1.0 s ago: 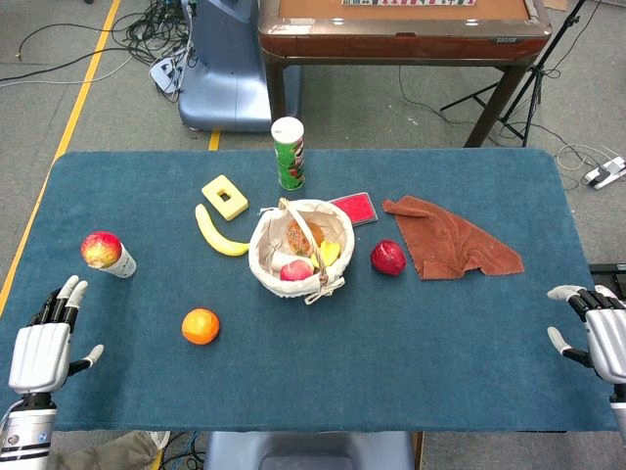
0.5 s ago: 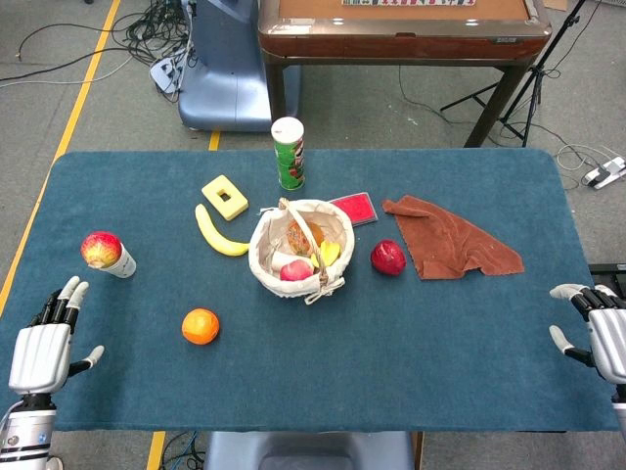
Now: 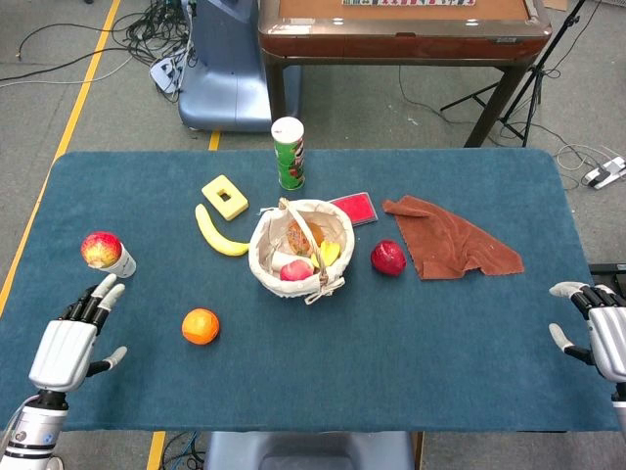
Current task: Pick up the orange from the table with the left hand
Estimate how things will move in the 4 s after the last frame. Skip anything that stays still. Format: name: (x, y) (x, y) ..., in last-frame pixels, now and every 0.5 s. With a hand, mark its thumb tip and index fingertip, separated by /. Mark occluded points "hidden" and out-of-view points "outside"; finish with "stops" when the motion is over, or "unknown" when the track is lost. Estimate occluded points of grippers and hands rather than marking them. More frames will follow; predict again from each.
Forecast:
orange: (201, 326) (201, 326) (201, 326) (201, 326) (205, 312) (219, 283) (246, 270) (269, 254) (285, 237)
left robot hand: (125, 349)/(123, 286) (173, 364)/(199, 309) (197, 352)/(227, 304) (199, 347)/(224, 305) (206, 331)/(221, 297) (224, 303)/(234, 266) (249, 289)/(262, 253) (252, 281)/(268, 239) (242, 276)/(258, 225)

